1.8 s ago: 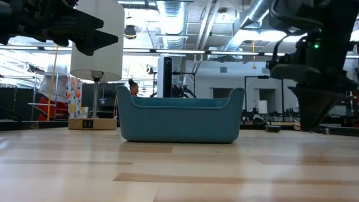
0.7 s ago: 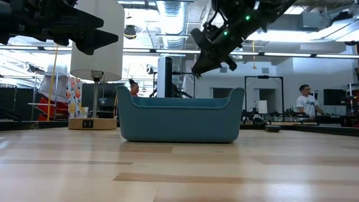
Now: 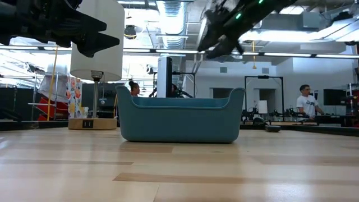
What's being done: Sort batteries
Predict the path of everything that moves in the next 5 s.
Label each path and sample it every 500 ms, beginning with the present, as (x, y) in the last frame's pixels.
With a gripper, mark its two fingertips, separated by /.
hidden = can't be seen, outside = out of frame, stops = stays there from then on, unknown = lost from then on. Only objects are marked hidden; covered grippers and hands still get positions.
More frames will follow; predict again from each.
robot's left gripper: (119, 41)/(107, 28) (119, 41)/(107, 28) (119, 40)/(108, 26) (119, 41)/(107, 29) (123, 46)/(112, 36) (124, 55)/(114, 45) (123, 56)/(114, 43) (123, 57)/(114, 45) (123, 59)/(113, 47) stops
robot's right gripper: (196, 52)/(206, 59) (272, 43)/(281, 55) outside outside outside outside outside outside outside stops

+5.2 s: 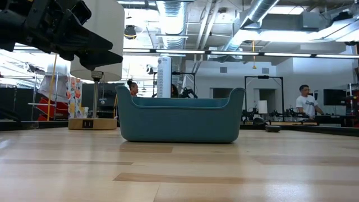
robot's left gripper: (122, 59)/(113, 48) (122, 59)/(113, 48) (122, 59)/(113, 48) (122, 60)/(113, 49) (122, 60)/(113, 49) (122, 60)/(112, 50) (122, 60)/(112, 50) (122, 60)/(112, 50) (122, 60)/(112, 50) (124, 52)/(115, 38) (125, 50)/(117, 38)
robot's right gripper: outside outside outside outside outside (287, 155)/(295, 154) (233, 135)/(240, 135) (183, 69)/(188, 70) (174, 70)/(192, 69) (237, 23)/(254, 25) outside

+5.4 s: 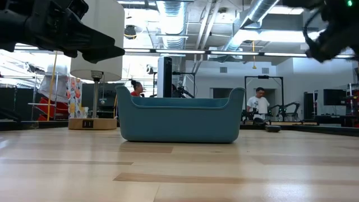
robot's left gripper: (125, 52)/(116, 44) (125, 55)/(118, 47) (125, 68)/(121, 64) (125, 71)/(121, 67) stops

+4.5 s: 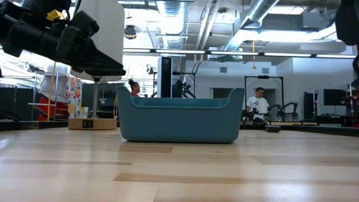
robot's left gripper: (125, 73)/(123, 69) (125, 73)/(123, 68) (126, 71)/(121, 66) (125, 70)/(115, 65) (125, 70)/(116, 63) (124, 74)/(121, 63) (125, 74)/(122, 64) stops
robot's right gripper: outside outside outside (336, 75)/outside (346, 54)/(335, 53) outside outside outside outside outside outside

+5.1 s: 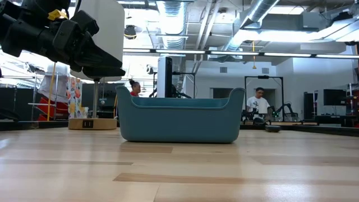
silver battery: hidden hidden hidden (356, 103) (303, 70) (232, 34) (206, 38) hidden hidden hidden hidden
robot's left gripper: (125, 73)/(122, 66) (125, 73)/(122, 66) (125, 73)/(122, 66) (125, 73)/(122, 66) (125, 74)/(122, 65) (124, 75)/(123, 65) (124, 74)/(123, 65) (122, 56)/(120, 48) (97, 34)/(97, 34) (90, 47)/(90, 47) (82, 45)/(82, 45)
robot's right gripper: outside outside outside outside (306, 74)/(303, 76) (225, 20)/(224, 24) (185, 47)/(187, 55) (198, 23)/(198, 30) (262, 32)/(261, 32) (278, 38)/(278, 38) (292, 39)/(292, 39)

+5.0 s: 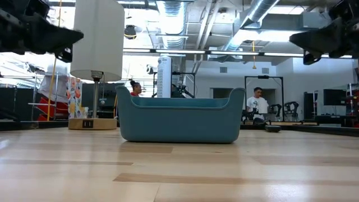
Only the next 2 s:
robot's left gripper: (82, 43)/(82, 43) (83, 47)/(83, 47) (84, 52)/(84, 52) stops
robot's right gripper: (291, 38)/(291, 38) (298, 42)/(298, 42) stops

